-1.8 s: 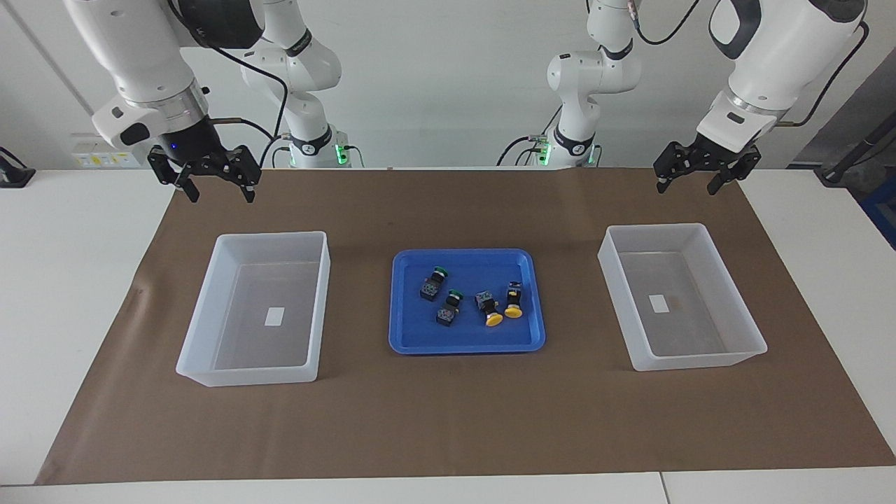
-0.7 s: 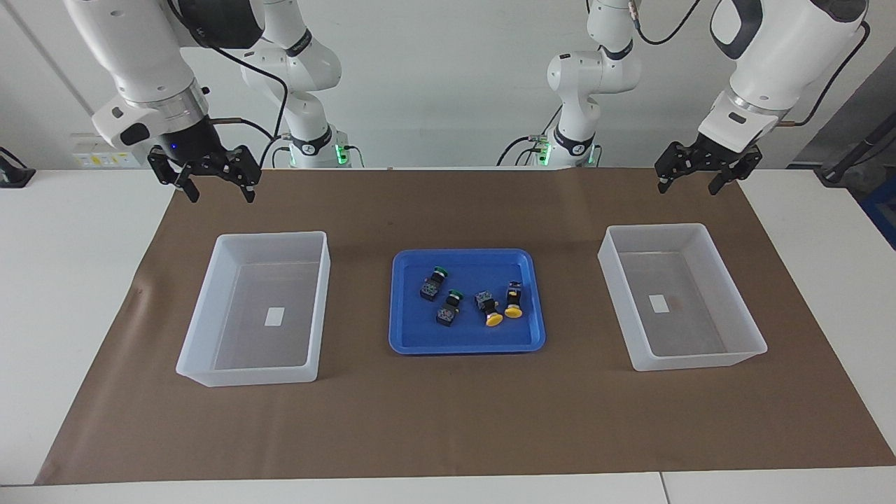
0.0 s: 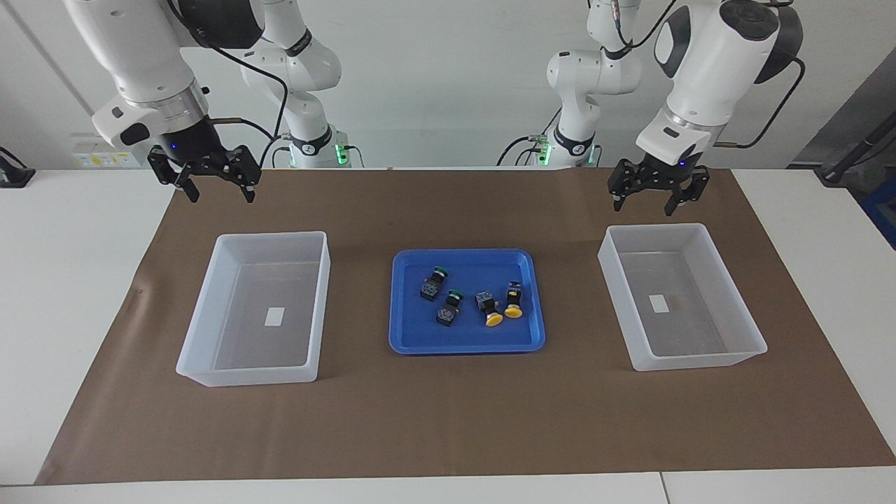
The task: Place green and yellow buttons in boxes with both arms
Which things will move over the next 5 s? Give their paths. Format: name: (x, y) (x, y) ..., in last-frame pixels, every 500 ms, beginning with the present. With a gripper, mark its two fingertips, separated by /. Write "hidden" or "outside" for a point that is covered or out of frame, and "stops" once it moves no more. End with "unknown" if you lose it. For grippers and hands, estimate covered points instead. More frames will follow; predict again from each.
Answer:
yellow push button: (514, 300) (514, 300) (514, 300) (514, 300) (516, 299) (520, 299) (545, 295) (603, 292) (676, 307) (691, 326) (682, 339)
robot's left gripper: (619, 208)/(667, 212) (553, 238)/(595, 239) (527, 265)/(563, 264) (505, 282)/(540, 281) (493, 289)/(527, 289) (507, 292)/(522, 292) (529, 279)/(543, 278) (591, 283)/(606, 281) (669, 293)/(684, 291) (675, 317)/(690, 317) (670, 331)/(684, 330)
robot's right gripper: (197, 198)/(248, 199) (195, 198)/(246, 199) (194, 195)/(246, 196) (193, 194)/(246, 194) (194, 194)/(246, 193) (194, 193)/(246, 193) (196, 191)/(248, 191) (252, 211)/(300, 213) (360, 264)/(402, 270) (401, 278)/(439, 283) (403, 280)/(440, 284)

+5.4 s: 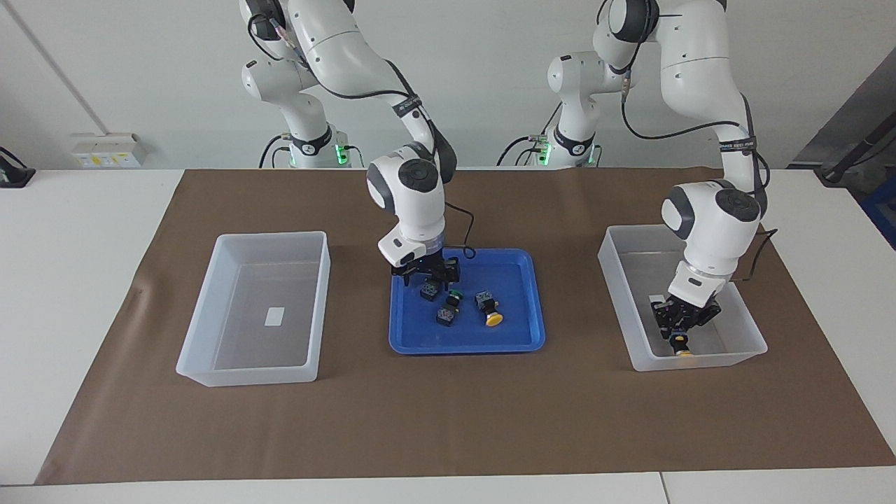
yellow push button: (489, 308) (489, 308) (489, 308) (489, 308) (489, 308) (489, 308) (489, 308) (492, 307) (509, 301) (583, 284) (673, 297)
green push button: (433, 284) (430, 284) (410, 279) (336, 272) (249, 287) (243, 309) (255, 319) (262, 321) stops
robot's left gripper: (668, 337)/(682, 336) (660, 338)/(696, 336) (674, 307)/(717, 306) (620, 288)/(661, 284) (548, 281)/(586, 275) (492, 290)/(529, 284) (472, 303)/(507, 298) (474, 305)/(494, 302) (491, 297)/(506, 295) (566, 274)/(584, 273) (658, 287)/(678, 288)
robot's right gripper: (408, 284)/(445, 289) (413, 288)/(438, 291) (412, 288)/(429, 290) (324, 270)/(343, 273) (235, 289)/(254, 292) (240, 318)/(257, 320) (239, 317)/(269, 321) (246, 300)/(287, 304) (301, 285)/(342, 289) (390, 294)/(429, 298) (420, 302)/(458, 306)

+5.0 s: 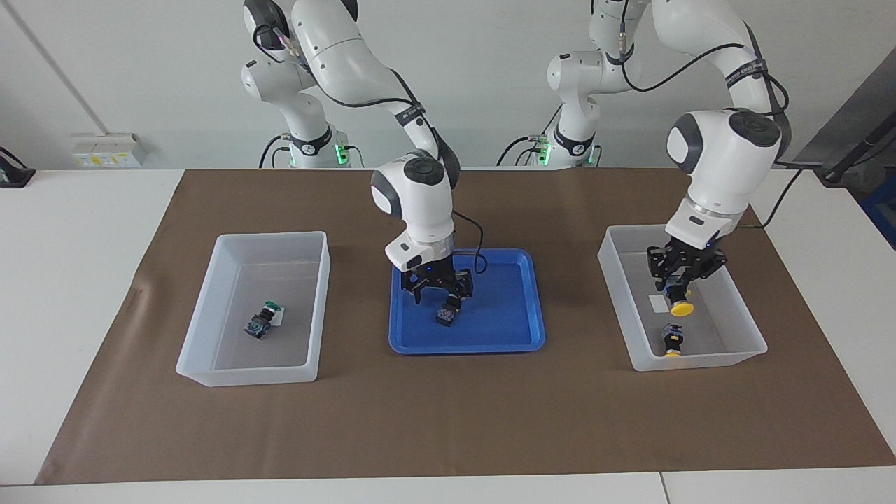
yellow push button: (678, 298) (709, 314) (703, 336) (701, 340) (695, 340) stops
green push button: (449, 308) (449, 308) (441, 307) (399, 299) (301, 291) (277, 290) (276, 290) (287, 288) stops
robot's left gripper: (664, 288)/(683, 289) (695, 306)/(714, 307) (690, 331)/(709, 333) (690, 333)/(709, 336) (680, 333)/(719, 338) (680, 325)/(724, 331) (684, 278)/(729, 284) (650, 248)/(693, 245) (660, 217)/(707, 216) (663, 207)/(712, 210) (672, 199)/(720, 202)
robot's right gripper: (419, 303)/(457, 307) (425, 311)/(463, 314) (437, 313)/(455, 316) (395, 301)/(414, 305) (280, 291)/(302, 294) (274, 287)/(293, 288) (270, 289)/(288, 290) (260, 289)/(299, 291) (232, 273)/(276, 275) (193, 218)/(242, 222) (177, 187)/(229, 191)

